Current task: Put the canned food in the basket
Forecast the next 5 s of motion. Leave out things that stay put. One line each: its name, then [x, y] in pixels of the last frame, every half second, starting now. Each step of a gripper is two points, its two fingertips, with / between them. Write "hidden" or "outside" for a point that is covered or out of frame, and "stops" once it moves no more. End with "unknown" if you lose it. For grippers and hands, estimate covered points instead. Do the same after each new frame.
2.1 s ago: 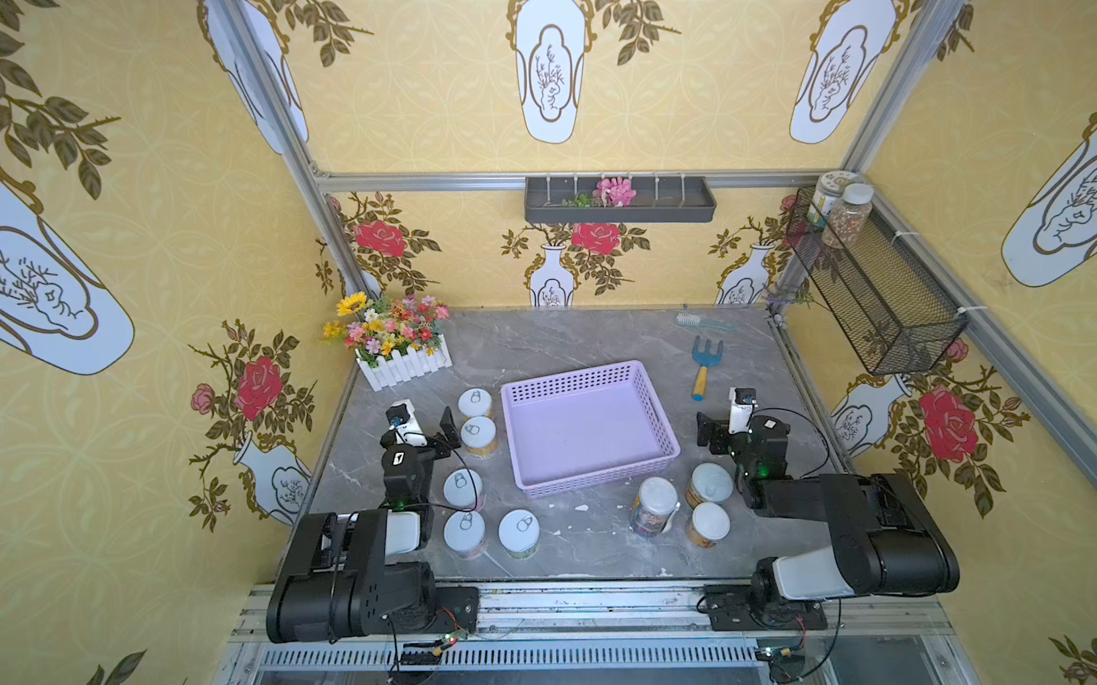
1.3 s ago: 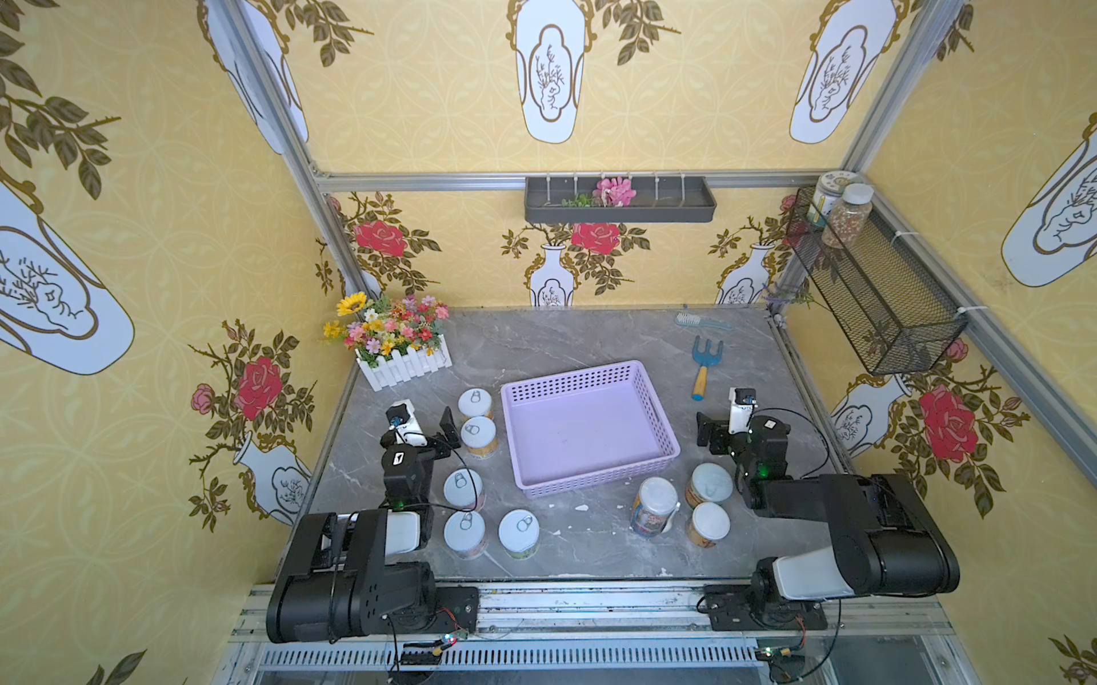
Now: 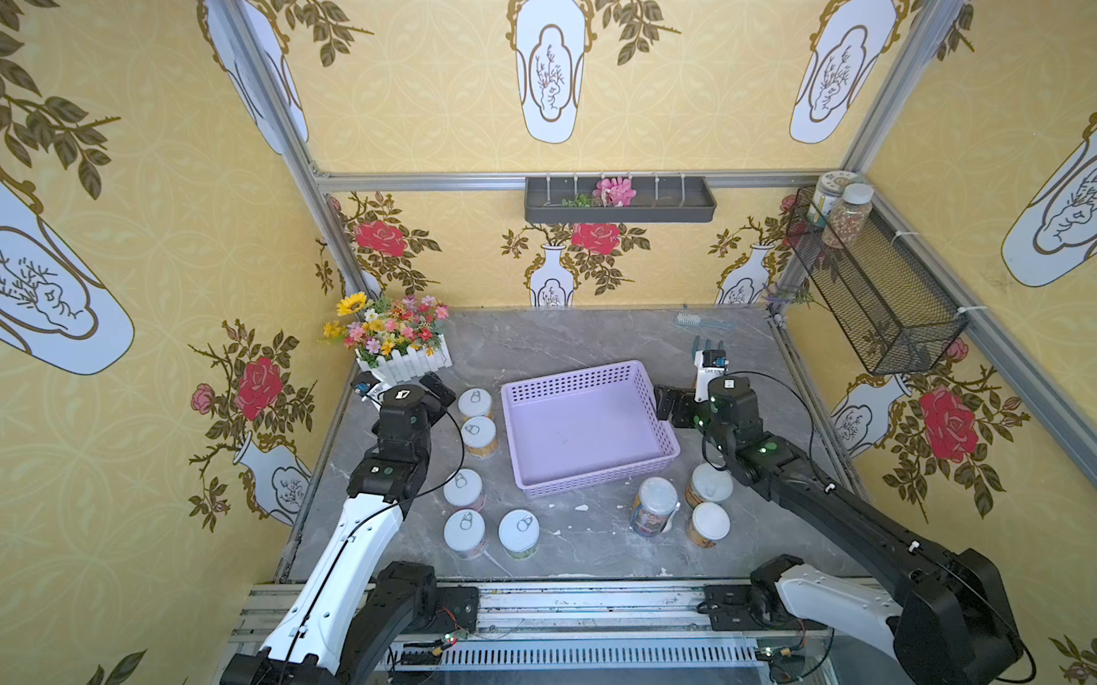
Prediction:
robot's left gripper: [401, 407]/[435, 375] [456, 416]/[497, 394] [480, 452]/[523, 435] [494, 456]/[537, 442] [512, 450]/[550, 437] [521, 433]/[559, 421] [523, 419]/[562, 409] [509, 419]/[550, 406] [541, 424]/[585, 422] [557, 472]/[594, 479] [575, 484]/[610, 500]
robot's right gripper: [656, 388]/[697, 390] [640, 401]/[679, 408] [652, 399]/[692, 406] [650, 405]/[689, 411] [636, 416]/[674, 418] [634, 416]/[673, 419] [640, 422]/[680, 425] [654, 412]/[697, 415] [636, 456]/[682, 447] [638, 500]/[684, 485] [636, 513]/[679, 492]

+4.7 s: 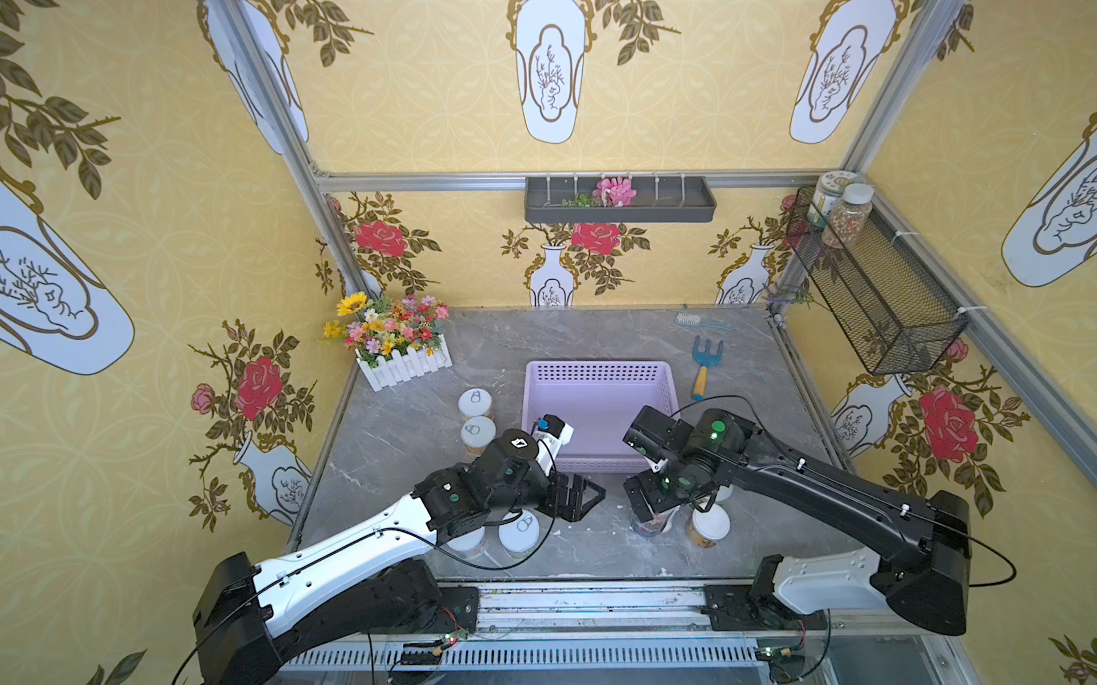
tall pink and blue can: [653, 507] [653, 507] [653, 507] [653, 505] [667, 471] [675, 428] [661, 398] [652, 378] stops
robot's left gripper: [569, 481]/[604, 494] [573, 486]/[608, 502] [575, 486]/[610, 502] [574, 484]/[610, 501] [581, 458]/[619, 474] [580, 425]/[618, 434] [579, 403]/[616, 410] [579, 405]/[615, 415] [577, 409]/[613, 420] [565, 412]/[605, 420] [555, 416]/[596, 421]
robot's right gripper: [635, 509]/[681, 490] [637, 515]/[679, 494] [638, 510]/[675, 495] [642, 509]/[674, 495] [660, 464]/[697, 457] [665, 420]/[700, 418] [648, 379]/[680, 380] [642, 369]/[673, 369] stops

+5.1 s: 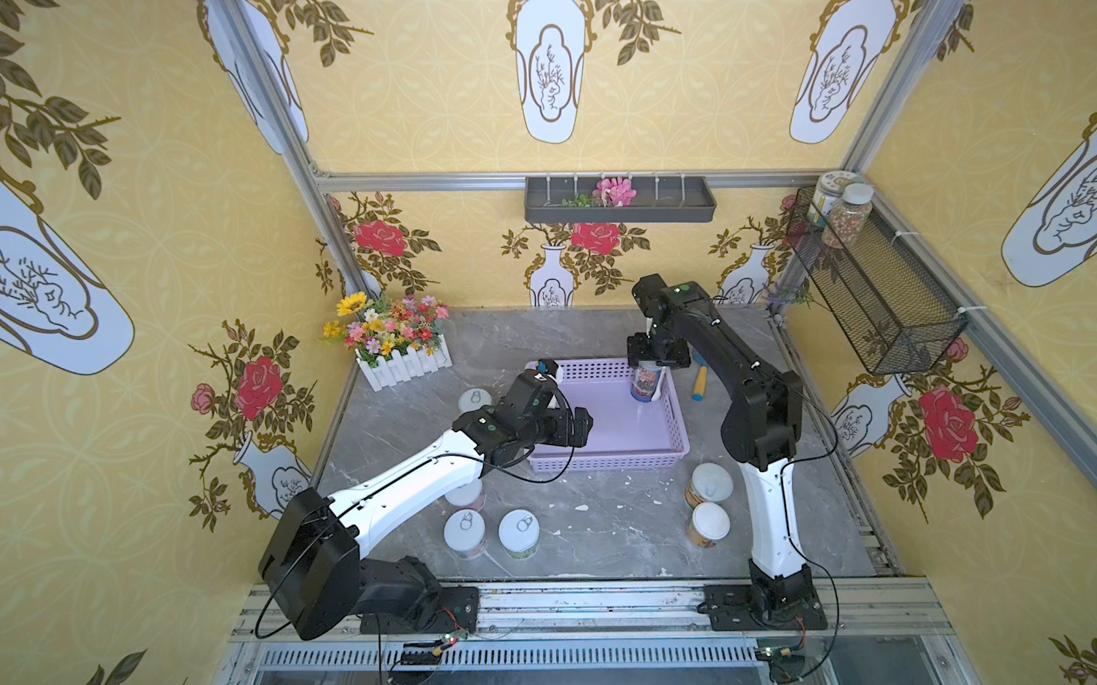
yellow pull-tab can: hidden hidden [478, 437] [478, 437] [478, 437] [478, 437] [480, 437] [478, 438] [493, 422] [534, 402] [562, 392]
robot's left gripper: [550, 418]/[592, 422] [524, 417]/[569, 415] [490, 422]/[534, 411] [461, 428]/[502, 411] [459, 438]/[500, 423] [461, 438]/[498, 427] [462, 439]/[495, 429] [457, 438]/[491, 428] [468, 418]/[505, 409] [512, 395]/[549, 391] [562, 374]/[597, 374]
robot's right gripper: [635, 366]/[672, 367] [629, 368]/[672, 365] [582, 413]/[625, 401] [559, 444]/[598, 429] [558, 447]/[597, 431] [563, 449]/[601, 434] [564, 450]/[603, 435] [565, 448]/[604, 434] [574, 434]/[613, 422] [605, 415]/[645, 411] [634, 406]/[676, 406]

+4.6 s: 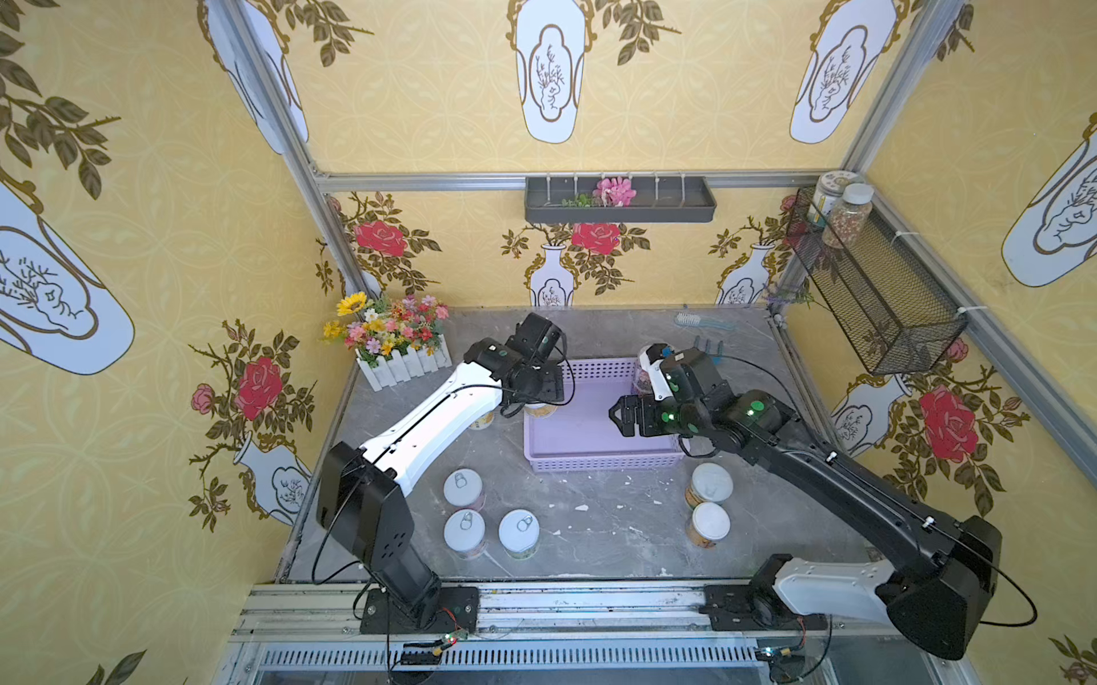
yellow pull-tab can: [540, 399] [565, 391] [590, 383] [607, 380] stops
robot's left gripper: [519, 392]/[555, 388] [566, 373]/[601, 373] [585, 364]/[618, 366] [591, 371]/[623, 372] [596, 376]/[626, 377] [597, 379]/[628, 379] [598, 377]/[632, 376] [596, 364]/[634, 362] [576, 376]/[617, 375] [583, 417]/[619, 423] [599, 444]/[634, 451]
robot's right gripper: [610, 414]/[650, 411] [639, 404]/[681, 406] [668, 402]/[709, 409] [668, 406]/[708, 414] [667, 412]/[706, 419] [667, 414]/[707, 421] [667, 415]/[707, 423] [669, 418]/[710, 426] [683, 420]/[727, 433] [693, 446]/[741, 459] [690, 466]/[738, 478]

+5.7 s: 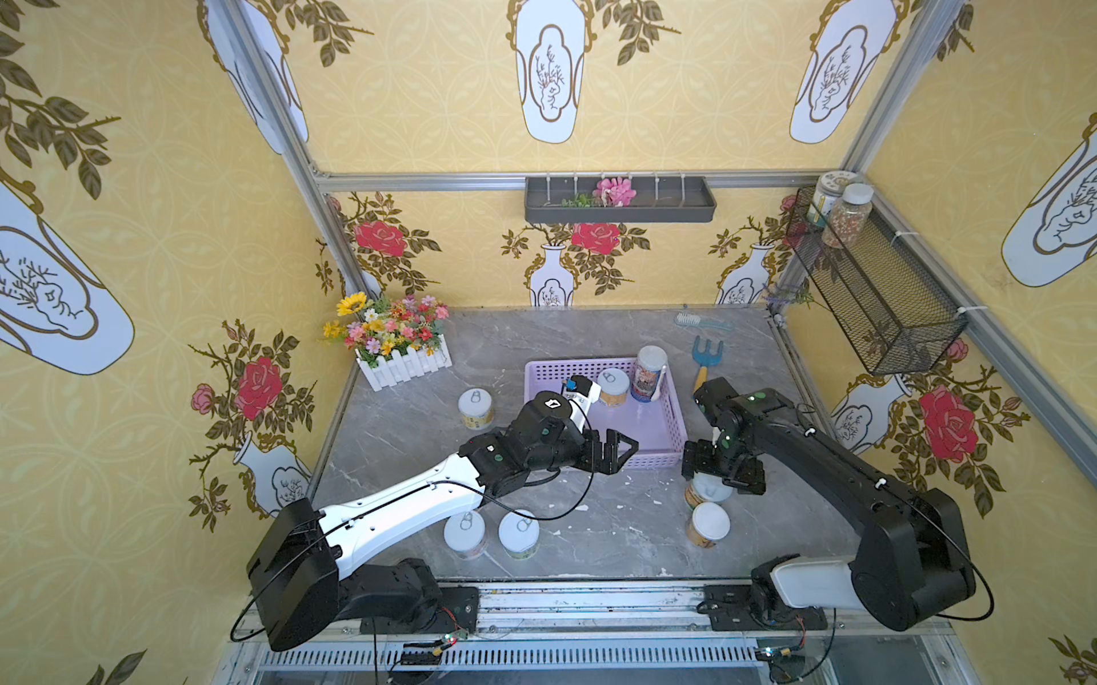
orange can with grey lid: [708, 486] [708, 486] [710, 483] [721, 468] [700, 443] [665, 415] [650, 404] stops
robot's left gripper: [600, 439]/[637, 447] [603, 436]/[640, 445] [604, 436]/[641, 444] [598, 429]/[637, 436] [575, 418]/[613, 418] [552, 420]/[587, 414] [552, 419]/[585, 412] [553, 420]/[586, 413] [553, 421]/[586, 414] [552, 423]/[585, 415] [562, 424]/[602, 424]
robot's right gripper: [689, 478]/[738, 491] [689, 483]/[730, 495] [691, 481]/[731, 492] [708, 465]/[751, 475] [677, 437]/[719, 440] [646, 414]/[683, 412] [634, 406]/[668, 398] [634, 404]/[666, 395] [632, 398]/[664, 390] [633, 397]/[672, 387] [636, 410]/[678, 403]

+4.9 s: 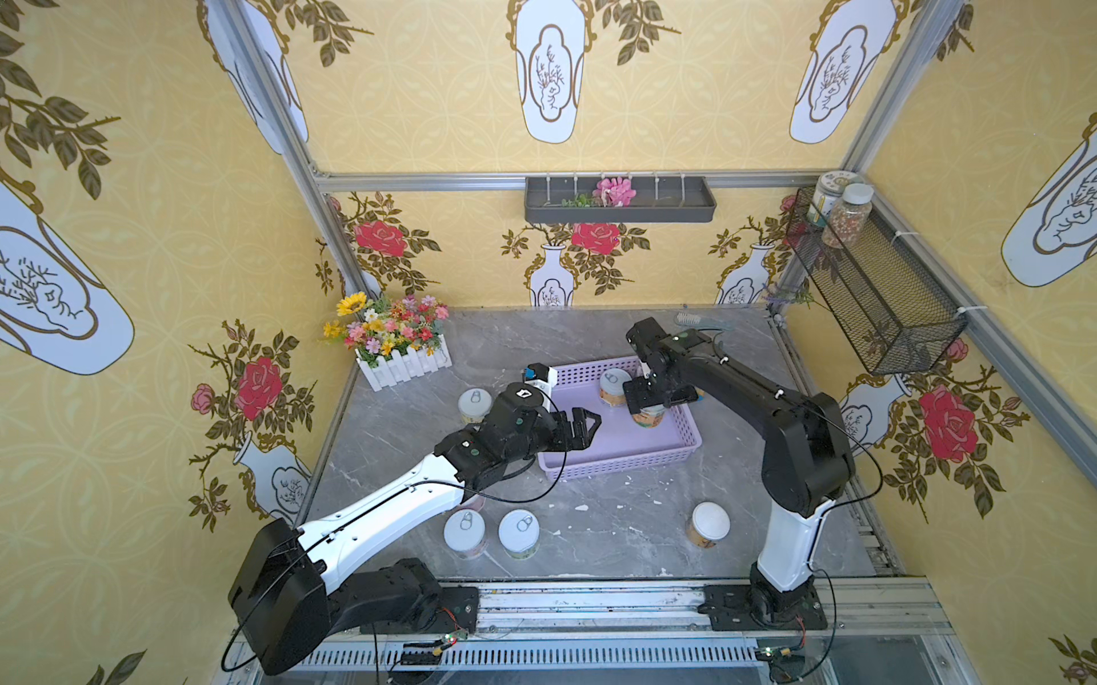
robot's left gripper: [561, 421]/[599, 419] [593, 439]/[633, 450] [621, 472]/[659, 492] [627, 486]/[665, 505] [626, 487]/[664, 506] [629, 486]/[667, 504] [628, 483]/[667, 501] [617, 463]/[655, 478] [618, 464]/[656, 478] [618, 464]/[656, 479] [600, 453]/[637, 462]
robot's right gripper: [635, 408]/[676, 400] [654, 430]/[700, 430] [685, 479]/[737, 487] [683, 507]/[735, 518] [690, 523]/[736, 534] [687, 520]/[729, 530] [692, 511]/[730, 521] [689, 511]/[740, 520] [685, 517]/[727, 526] [686, 515]/[722, 523] [688, 487]/[726, 494]

